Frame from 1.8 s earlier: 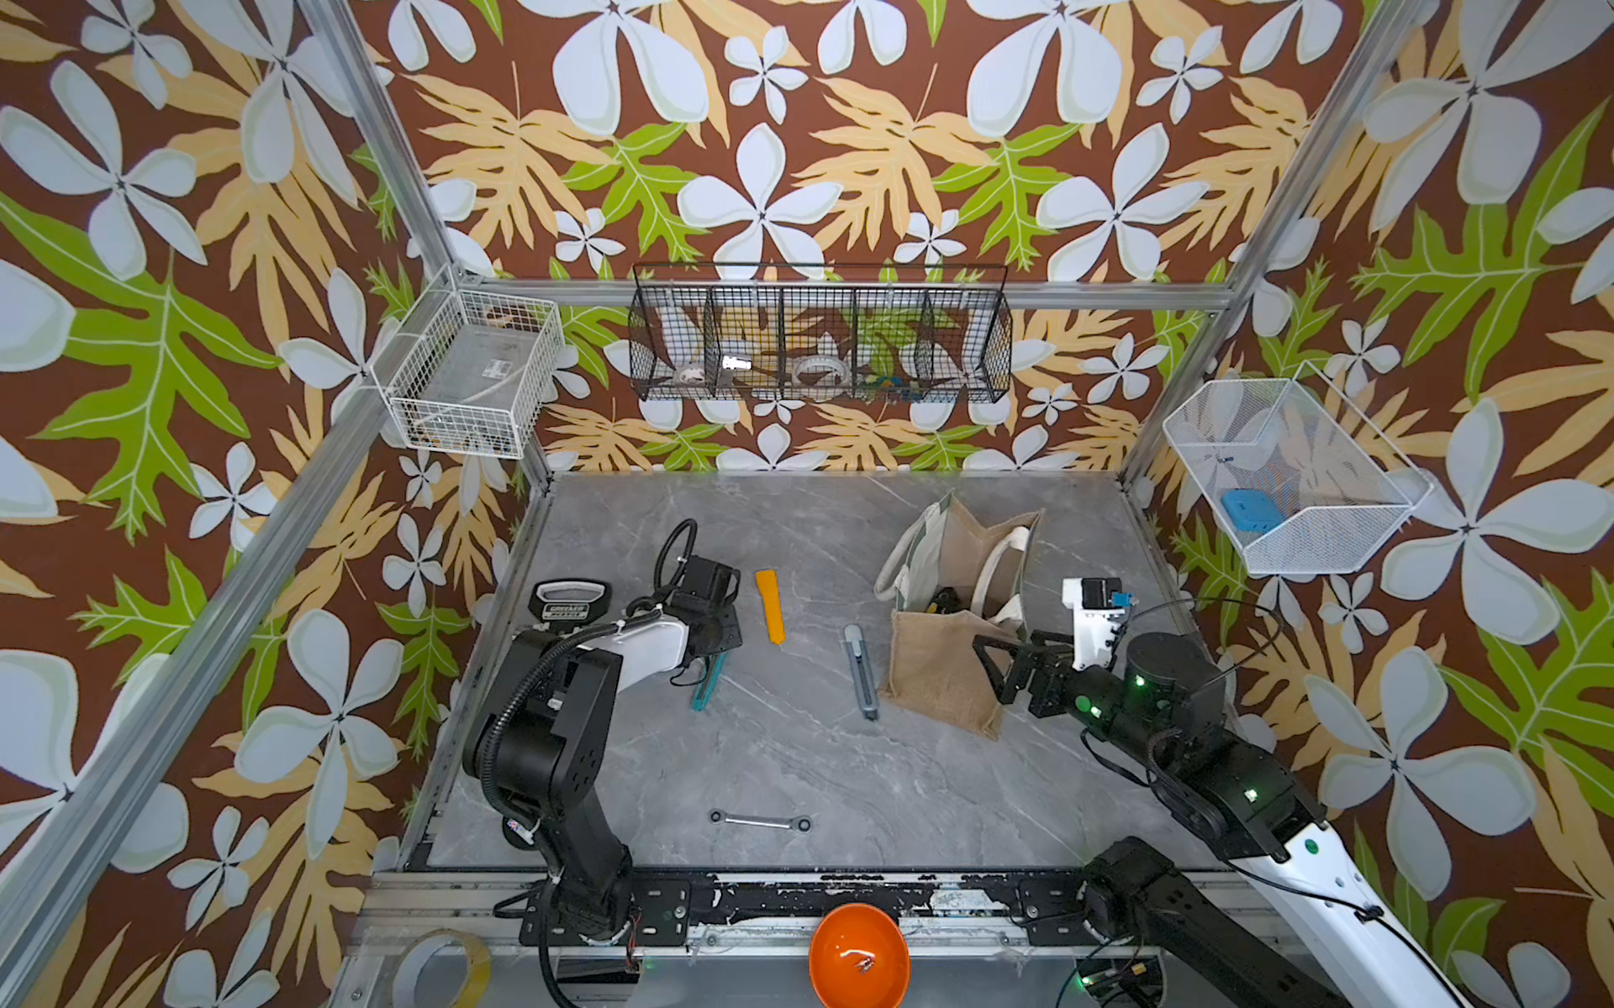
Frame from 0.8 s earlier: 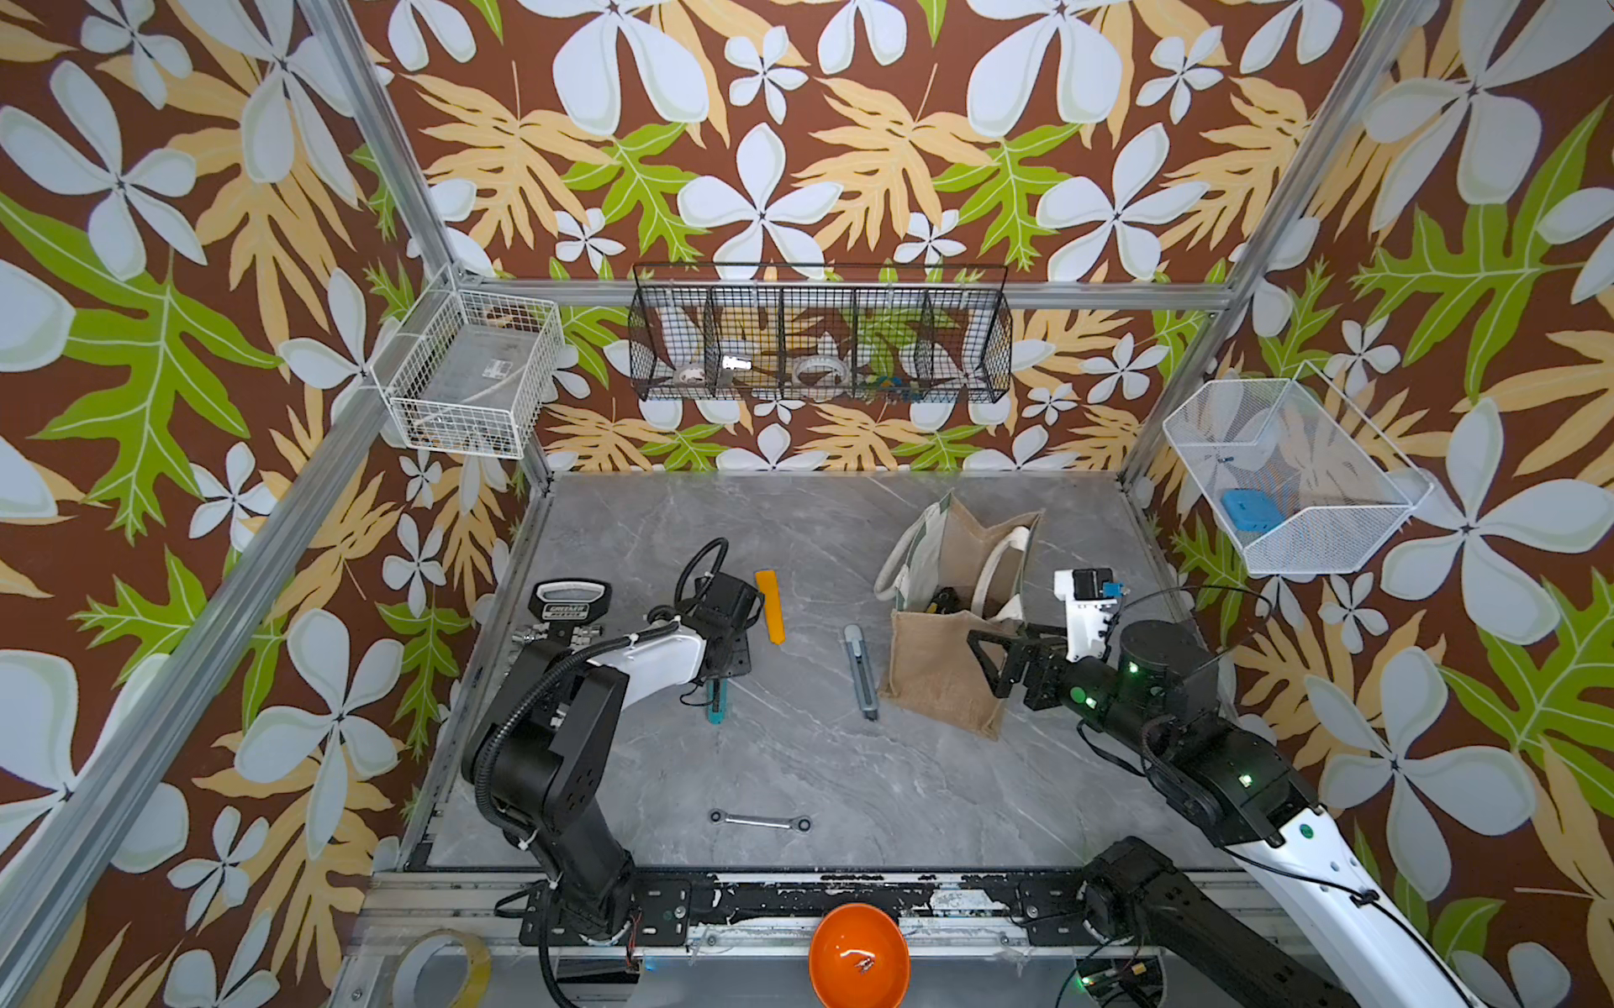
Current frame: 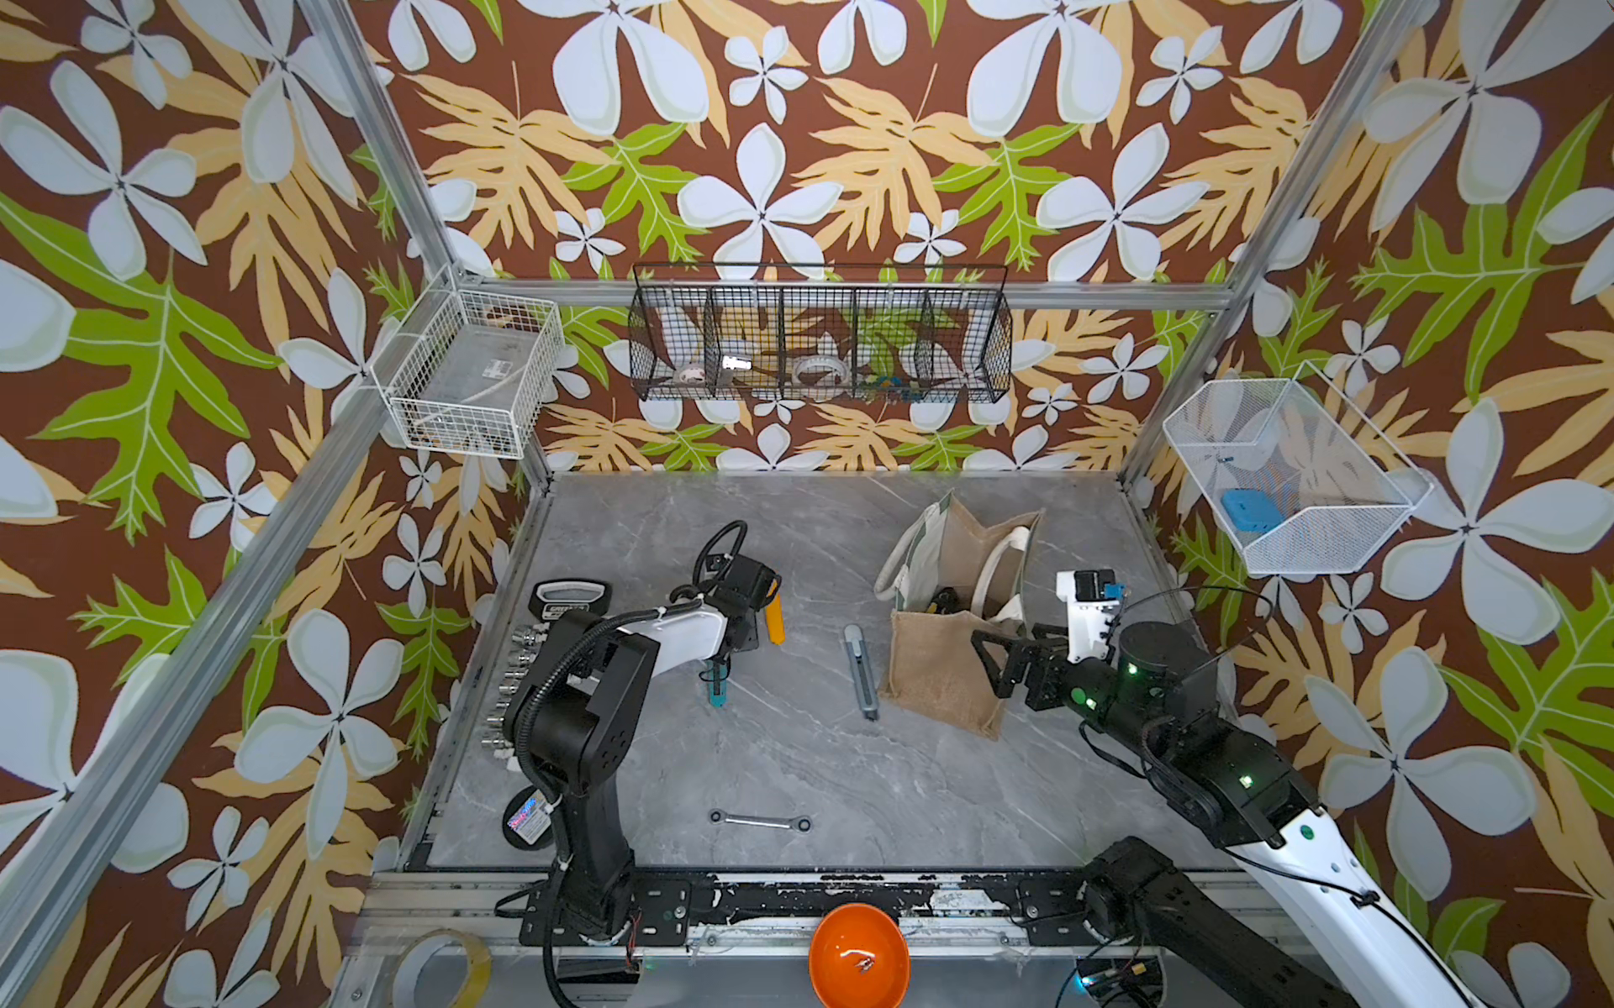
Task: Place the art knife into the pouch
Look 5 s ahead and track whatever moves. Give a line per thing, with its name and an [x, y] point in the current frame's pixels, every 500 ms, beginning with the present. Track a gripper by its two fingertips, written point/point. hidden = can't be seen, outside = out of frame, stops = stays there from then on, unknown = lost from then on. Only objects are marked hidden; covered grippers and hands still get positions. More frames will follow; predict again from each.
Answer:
teal art knife: [721, 670] [727, 673] [731, 674] [740, 654] [794, 607] [890, 552] hidden hidden hidden hidden hidden
robot's left gripper: [706, 637]/[734, 634] [716, 627]/[736, 625] [718, 629]/[738, 628] [723, 613]/[744, 612] [780, 550]/[803, 550] [890, 474]/[915, 477] [955, 499]/[980, 503] [937, 511]/[1007, 530] [818, 548]/[892, 563] [700, 661]/[766, 652] [687, 692]/[749, 679]
robot's right gripper: [974, 635]/[1031, 630] [980, 638]/[1038, 633] [978, 638]/[1037, 633] [978, 638]/[1037, 633] [979, 633]/[1036, 628] [987, 625]/[1047, 623] [989, 628]/[1050, 629] [994, 624]/[1058, 626] [946, 573]/[1010, 570] [788, 568]/[844, 548] [744, 594]/[788, 578]

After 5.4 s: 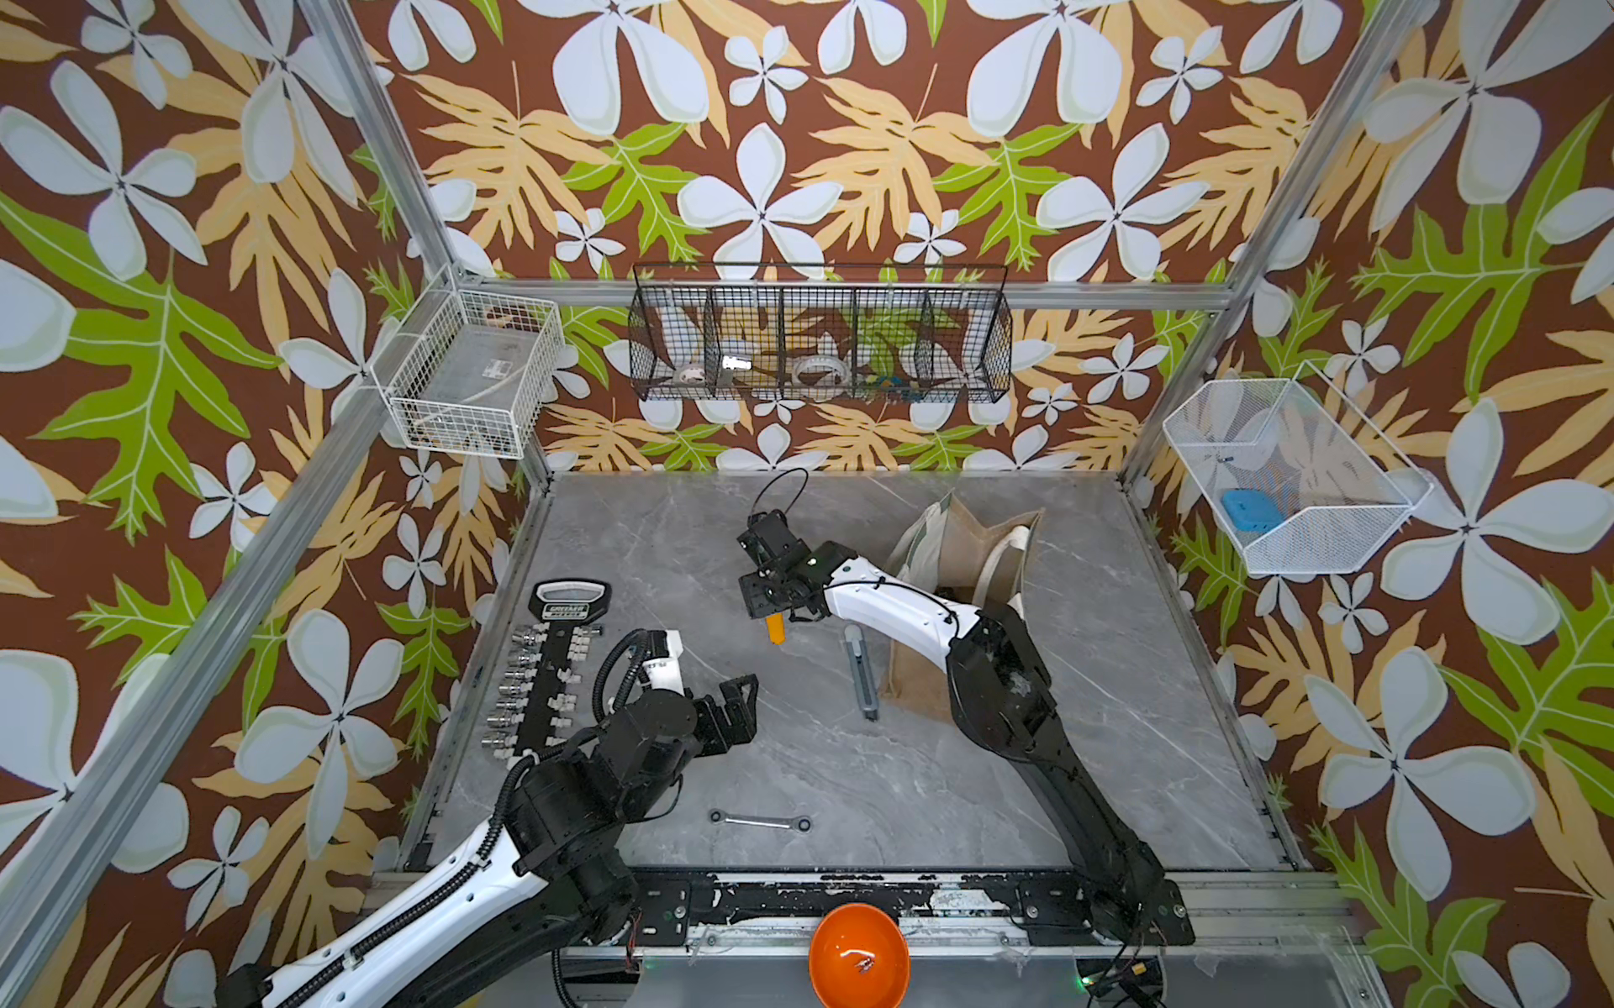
orange art knife: [769, 605] [769, 605] [772, 605] [779, 598] [784, 589] [815, 574] [880, 571] [936, 583] [938, 603] stops
robot's left gripper: [693, 694]/[756, 682] [699, 691]/[764, 682] [696, 689]/[761, 680] [695, 689]/[761, 680] [699, 687]/[765, 679] [705, 679]/[771, 673] [717, 671]/[783, 668] [745, 657]/[812, 657] [773, 636]/[839, 639] [784, 639]/[845, 641] [817, 656]/[864, 656]
robot's right gripper: [749, 595]/[783, 583] [753, 598]/[783, 590] [761, 589]/[785, 582] [769, 590]/[786, 586] [769, 575]/[786, 572] [780, 518]/[799, 515] [864, 492]/[886, 490] [942, 515]/[964, 516] [926, 537]/[998, 540] [940, 568]/[1010, 564] [977, 636]/[1043, 627]

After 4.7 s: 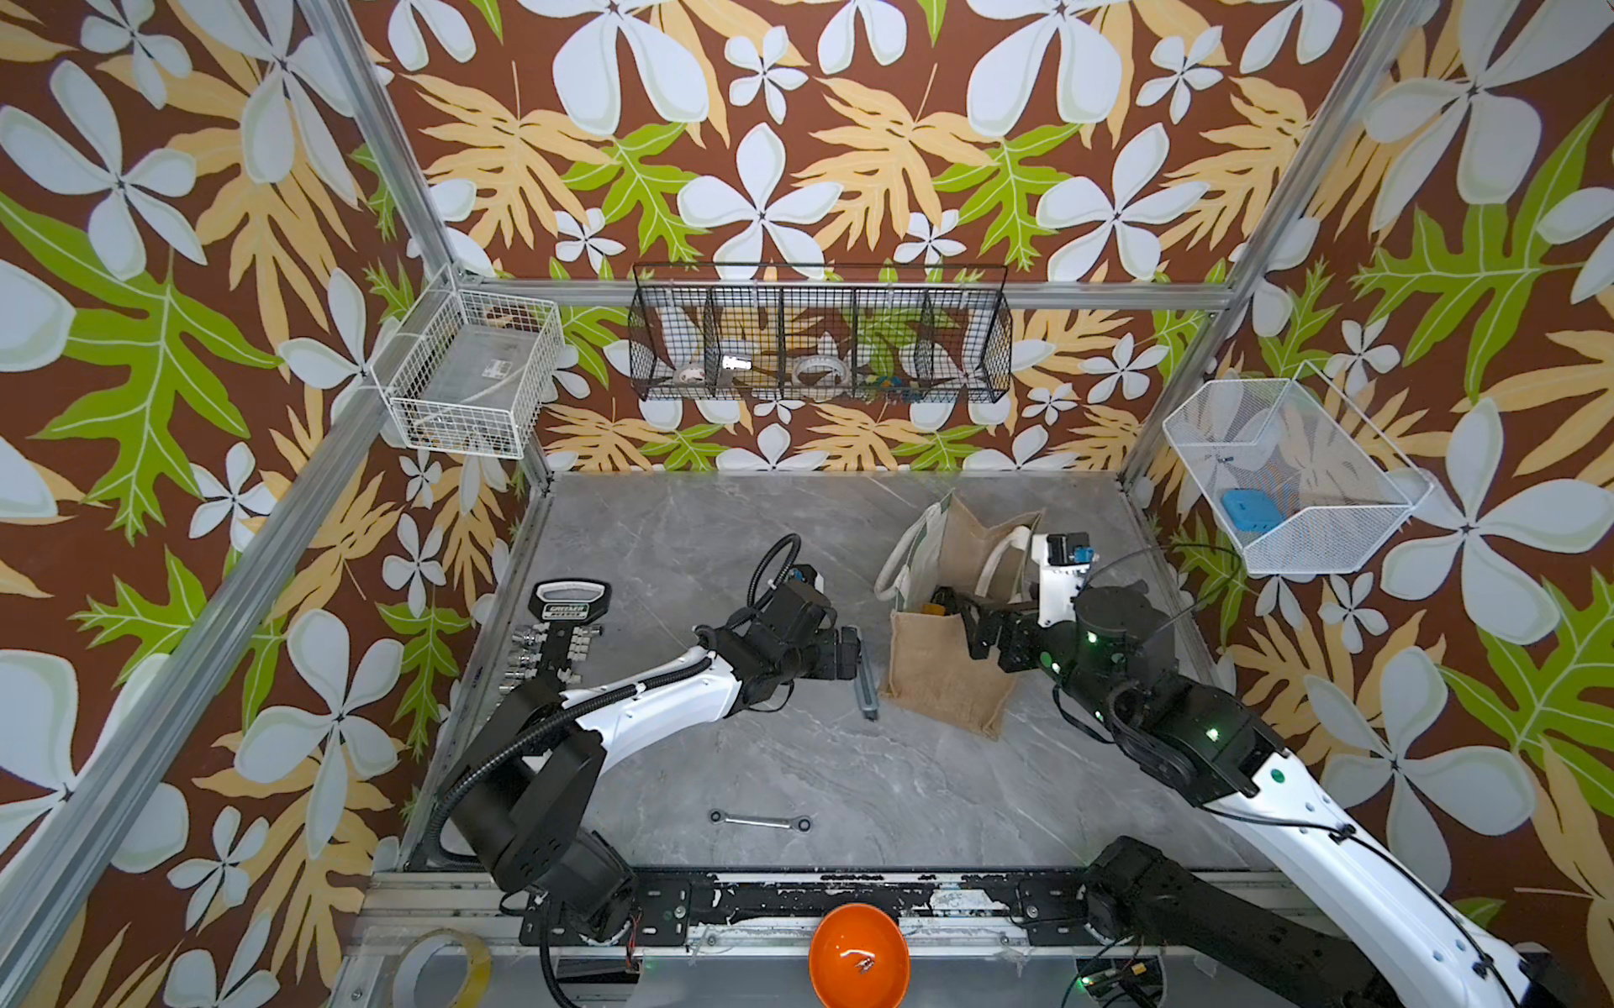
grey-blue art knife: [860, 670] [860, 670] [860, 670] [848, 672] [837, 671] [825, 672] [812, 666] [870, 617] [927, 576] [949, 577] [951, 582]
robot's left gripper: [802, 644]/[858, 646] [830, 656]/[868, 655] [837, 653]/[867, 653] [843, 643]/[861, 644] [827, 642]/[847, 644] [823, 640]/[840, 642] [811, 620]/[829, 622] [857, 544]/[878, 547] [945, 510]/[967, 517] [975, 512]/[995, 520] [952, 507]/[1008, 526]
robot's right gripper: [960, 597]/[1028, 589] [984, 652]/[1047, 644] [985, 666]/[1047, 659] [986, 661]/[1051, 654] [985, 658]/[1053, 651] [988, 657]/[1056, 651] [992, 656]/[1060, 653] [1000, 649]/[1068, 651] [1011, 649]/[1081, 659] [1023, 656]/[1090, 669] [1011, 664]/[1077, 674]

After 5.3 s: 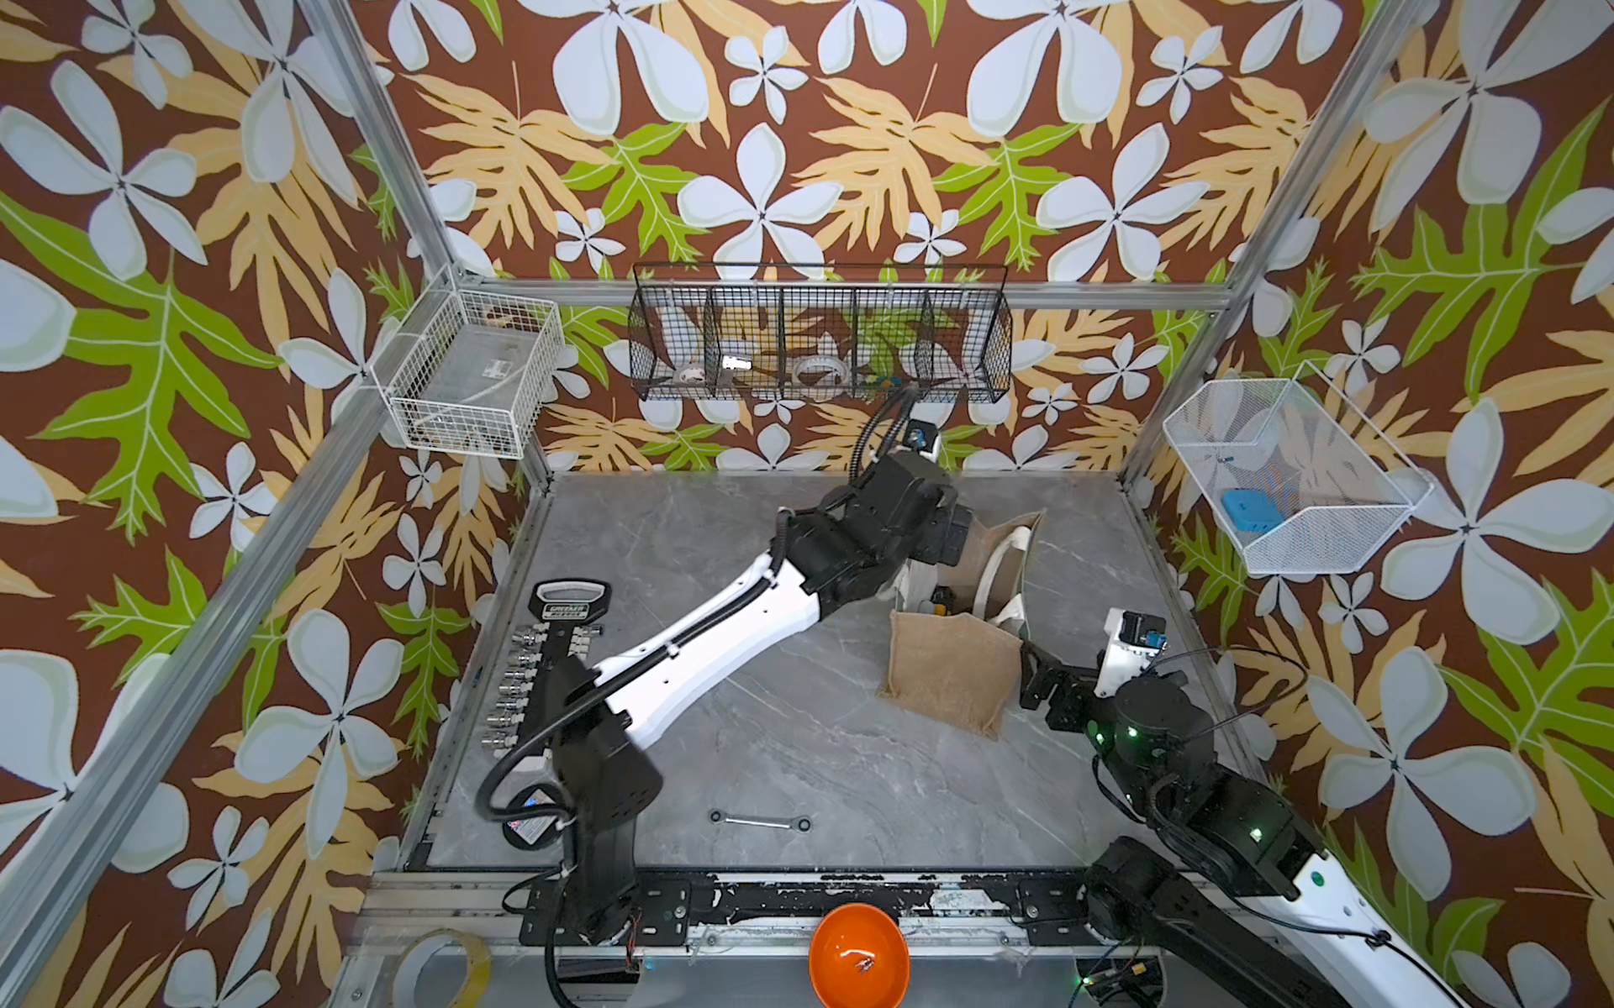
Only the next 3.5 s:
robot's left gripper: [885, 493]/[958, 514] [678, 559]/[752, 555] [616, 639]/[685, 626] [596, 661]/[667, 648] [583, 636]/[653, 620] [592, 612]/[659, 600] stops
robot's right gripper: [1023, 645]/[1094, 655] [1080, 597]/[1155, 624] [1105, 622]/[1174, 657] [1093, 639]/[1158, 674] [1070, 607]/[1136, 630] [1032, 620]/[1098, 626] stops

